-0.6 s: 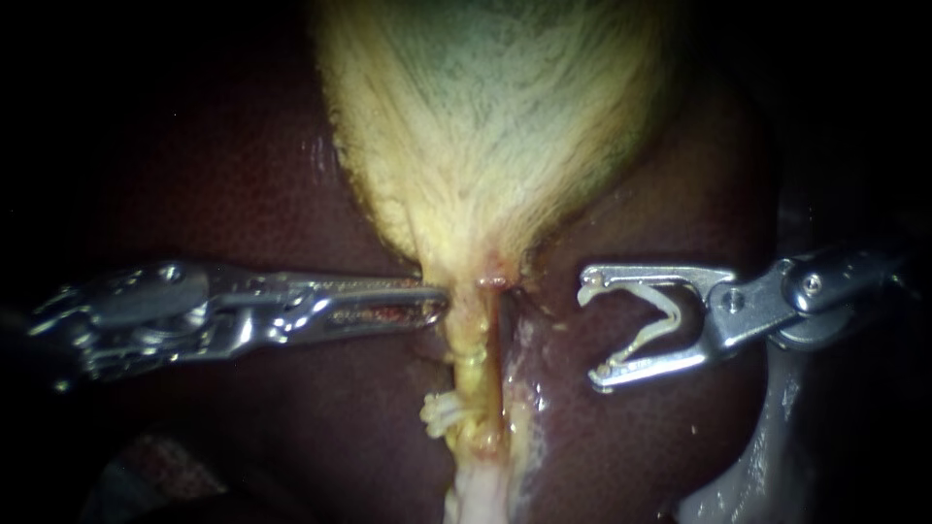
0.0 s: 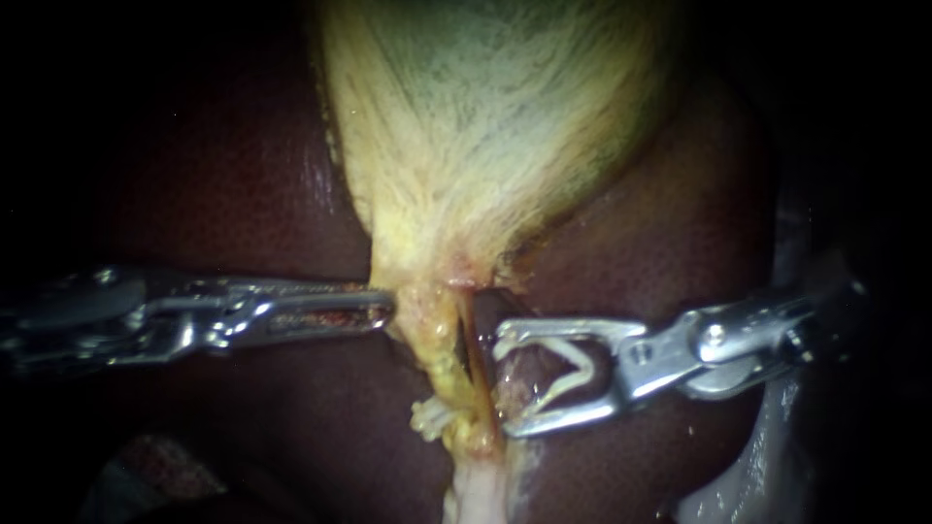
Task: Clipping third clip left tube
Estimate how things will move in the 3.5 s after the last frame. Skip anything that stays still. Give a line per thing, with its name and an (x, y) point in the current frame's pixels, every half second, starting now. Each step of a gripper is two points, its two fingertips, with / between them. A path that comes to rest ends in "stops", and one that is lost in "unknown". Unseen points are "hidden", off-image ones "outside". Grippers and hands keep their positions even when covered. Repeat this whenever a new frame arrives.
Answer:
white surgical clip: (546, 377) (515, 387) (485, 397) (459, 402) (452, 390) (446, 378) (444, 368) (443, 358)
left gripper: (393, 301)/(392, 319) (395, 302)/(393, 320) (396, 302)/(394, 321) (399, 303)/(396, 322) (407, 302)/(404, 321) (415, 301)/(412, 320) stops
right gripper: (499, 330)/(507, 431) (472, 344)/(480, 439) (445, 359)/(453, 446) (422, 367)/(429, 450) (413, 352)/(419, 437) (404, 338)/(410, 423) (401, 341)/(405, 399) (400, 348)/(400, 371)

